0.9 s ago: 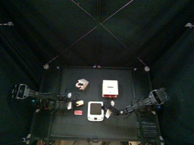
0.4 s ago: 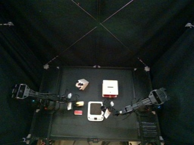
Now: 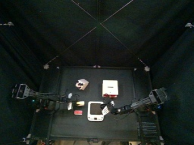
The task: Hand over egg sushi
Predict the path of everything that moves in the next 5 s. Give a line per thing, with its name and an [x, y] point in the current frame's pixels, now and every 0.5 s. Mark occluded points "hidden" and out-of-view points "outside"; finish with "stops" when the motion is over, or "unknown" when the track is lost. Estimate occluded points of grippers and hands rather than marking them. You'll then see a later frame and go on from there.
egg sushi: [80, 104] [81, 104] [82, 104] [84, 105] [84, 105] [85, 104] [85, 104] [86, 104] stops
robot's right gripper: [101, 106] [102, 102] [97, 104] [95, 106] [93, 106] [91, 104] [90, 103] [90, 102] [89, 103] stops

